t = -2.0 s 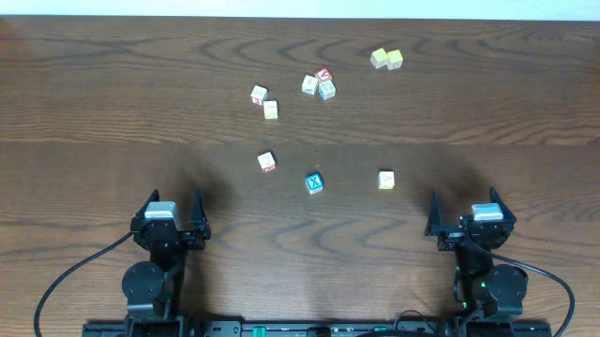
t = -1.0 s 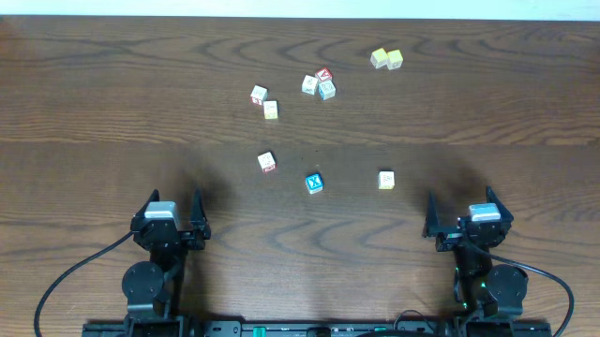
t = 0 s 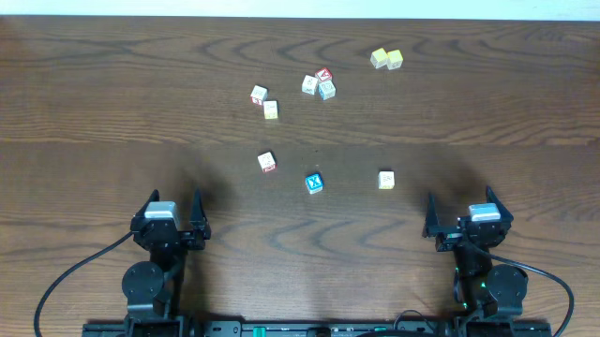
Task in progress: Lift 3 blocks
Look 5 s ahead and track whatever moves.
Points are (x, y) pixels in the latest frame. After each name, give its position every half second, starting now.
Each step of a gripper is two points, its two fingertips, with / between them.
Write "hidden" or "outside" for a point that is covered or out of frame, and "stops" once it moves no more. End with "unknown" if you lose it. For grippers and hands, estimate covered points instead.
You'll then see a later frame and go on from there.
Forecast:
white block with yellow side: (386, 180) (386, 180) (386, 180) (386, 180) (386, 180) (386, 180) (386, 180) (386, 180) (386, 180) (390, 178) (401, 175)
robot's left gripper: (160, 192)/(197, 191) (160, 192)/(197, 191) (165, 191)/(202, 191) (194, 181)/(229, 195) (204, 150)/(237, 161) (179, 149)/(222, 145) stops
robot's right gripper: (430, 193)/(483, 188) (430, 193)/(483, 188) (414, 197)/(461, 187) (421, 199)/(458, 177) (427, 157)/(473, 153) (377, 158)/(419, 155) (382, 162)/(416, 163) (376, 170)/(405, 171) (379, 178)/(398, 178) (384, 179)/(395, 178) (398, 173)/(409, 173)

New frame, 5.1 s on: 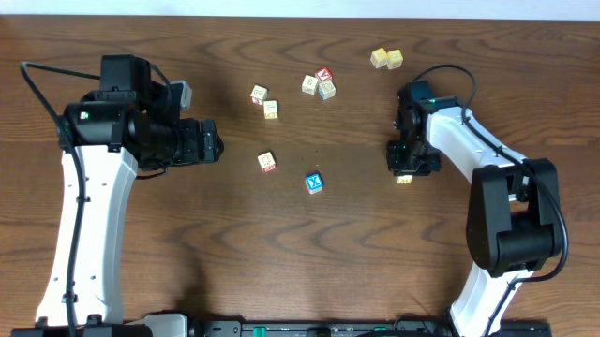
blue X block: (314, 183) (314, 183) (314, 183) hidden hidden (352, 180) (369, 174) (374, 172) (376, 172) (376, 172) hidden
robot's right gripper: (398, 173)/(409, 173) (392, 166)/(421, 166) (323, 145)/(353, 139) (299, 181)/(325, 170) (310, 184)/(320, 180) (345, 181)/(355, 179) (364, 172)/(374, 174) (369, 172)/(382, 173) (366, 171)/(389, 171) (301, 135)/(327, 129) (261, 157)/(297, 148)

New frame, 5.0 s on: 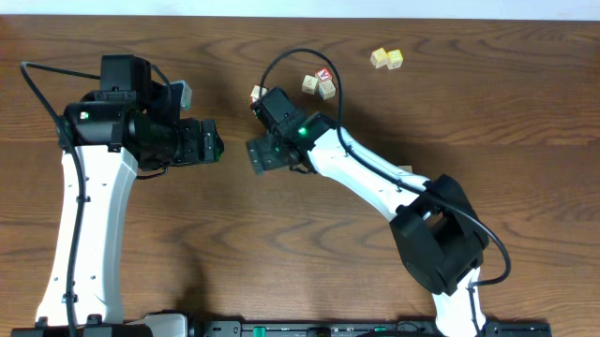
white block with red side: hidden (266, 162) (266, 162) (266, 162) (266, 162) (266, 162) (266, 162) (268, 162) (290, 169) (315, 177) (323, 176)
robot's left gripper: (179, 153)/(221, 147) (178, 152)/(221, 147) (181, 143)/(223, 135) (228, 158)/(270, 148) (243, 166)/(280, 150) (256, 175)/(289, 159) (259, 163)/(281, 152) (262, 165)/(276, 159) (280, 167)/(291, 164) (318, 182)/(330, 182) (318, 175)/(331, 175)
robot's right gripper: (261, 157)/(297, 148) (417, 105)/(464, 120) (494, 112)/(535, 143) stops

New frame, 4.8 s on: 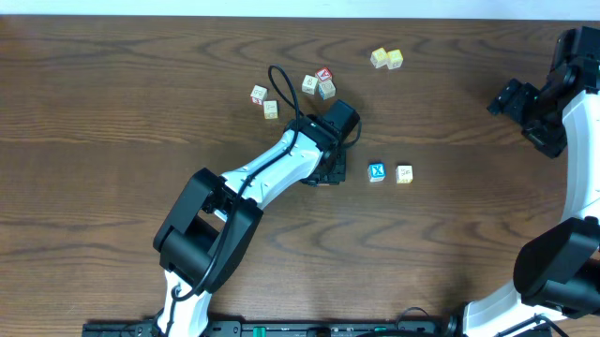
robot's left gripper: (319, 175)/(330, 175) (318, 174)/(334, 174) (297, 156)/(323, 153) (203, 157)/(242, 140) (140, 181)/(174, 151) stops
robot's right gripper: (495, 113)/(536, 143) (495, 113)/(536, 143) (495, 113)/(536, 143) (496, 111)/(536, 142) (461, 98)/(493, 130) (363, 150)/(407, 153) (356, 169)/(388, 166) (361, 170)/(382, 166) (365, 177)/(378, 175) (349, 180)/(359, 180) (337, 182)/(348, 184)

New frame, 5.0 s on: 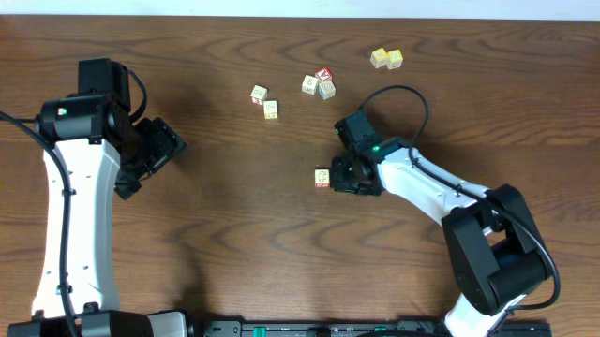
white block with yellow side: hidden hidden hidden hidden (404, 174) (404, 174) (404, 174) (392, 177) (365, 182) (359, 179) (364, 182)
robot's right gripper: (337, 182)/(348, 184) (338, 179)/(349, 180) (331, 182)/(347, 183) (333, 180)/(353, 181) (377, 162)/(412, 162) (395, 171)/(420, 172) (399, 173)/(412, 174) (386, 177)/(395, 178) (356, 183)/(366, 184) (354, 178)/(365, 179) (358, 181)/(371, 181)

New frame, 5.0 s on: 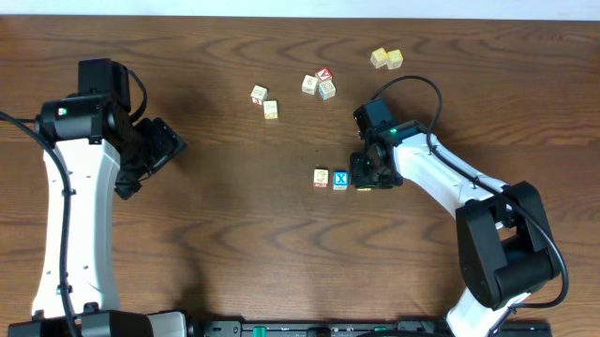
robot's left gripper: (140, 182)/(174, 151) (140, 182)/(174, 151) (140, 182)/(174, 151) (140, 182)/(175, 151) (140, 182)/(174, 151) (140, 182)/(174, 151) (140, 182)/(175, 152) (140, 174)/(174, 143) (196, 168)/(209, 160) (259, 164)/(260, 163) (283, 173)/(285, 172)
robot's right gripper: (358, 181)/(371, 181) (357, 181)/(371, 181) (358, 181)/(370, 181) (356, 181)/(368, 181) (354, 180)/(369, 181) (360, 167)/(381, 168) (429, 143)/(439, 145) (429, 162)/(432, 163) (416, 166)/(416, 166) (389, 176)/(389, 176) (379, 180)/(379, 180)

